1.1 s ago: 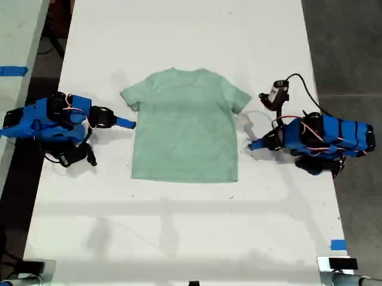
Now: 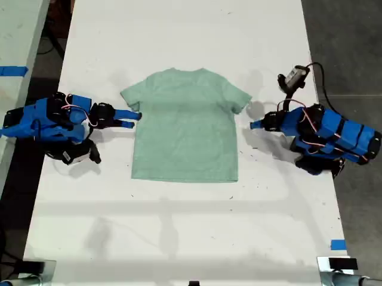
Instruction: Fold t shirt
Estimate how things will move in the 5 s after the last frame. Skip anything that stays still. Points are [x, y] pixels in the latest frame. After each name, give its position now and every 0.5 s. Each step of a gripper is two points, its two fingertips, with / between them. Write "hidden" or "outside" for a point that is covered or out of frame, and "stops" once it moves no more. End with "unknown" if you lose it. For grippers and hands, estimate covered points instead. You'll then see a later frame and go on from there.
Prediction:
robot's left gripper: [135, 127]/[140, 123] [134, 104]/[134, 104] [134, 104]/[134, 104] [134, 104]/[134, 104] [134, 104]/[134, 104] [134, 104]/[134, 104] [133, 100]/[133, 100] [124, 76]/[124, 76] stops
robot's right gripper: [254, 126]/[253, 125] [259, 91]/[251, 89] [253, 94]/[247, 92] [248, 80]/[247, 80] [201, 104]/[200, 104] [201, 103]/[185, 106] [253, 122]/[253, 122] [252, 127]/[252, 127] stops

